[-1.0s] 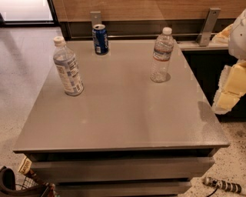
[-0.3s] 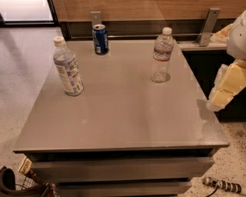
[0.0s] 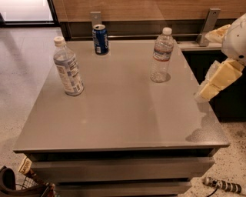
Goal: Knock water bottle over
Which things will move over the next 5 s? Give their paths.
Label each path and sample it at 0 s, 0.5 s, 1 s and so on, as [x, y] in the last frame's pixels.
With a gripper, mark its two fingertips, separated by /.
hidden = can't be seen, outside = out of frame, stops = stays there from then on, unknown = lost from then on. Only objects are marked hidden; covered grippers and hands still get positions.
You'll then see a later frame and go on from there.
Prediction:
clear water bottle with red-striped label: [162, 56] [162, 56] [162, 56] [162, 56] [162, 56] [162, 56] [162, 56] [162, 56] [161, 57] [161, 55] [162, 44]
robot gripper with yellow fingers: [198, 99]/[206, 36] [184, 91]/[197, 37] [172, 88]/[190, 44] [168, 83]/[189, 47] [164, 80]/[186, 48] [159, 77]/[181, 46] [150, 70]/[171, 42] [150, 64]/[165, 45] [151, 59]/[158, 49] [151, 57]/[158, 47] [152, 49]/[158, 39]

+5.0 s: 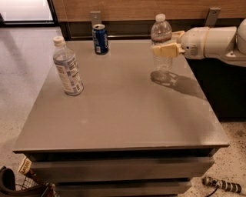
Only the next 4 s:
clear water bottle with red-striped label: [162, 44] [163, 39] [165, 42] [165, 56] [163, 67] [157, 73] [155, 74] stops
robot gripper with yellow fingers: [152, 49]/[158, 39] [153, 45]/[158, 35] [154, 50]/[159, 40] [155, 63]/[159, 53] [155, 75]/[157, 64] [149, 81]/[151, 69] [147, 82]/[149, 71] stops

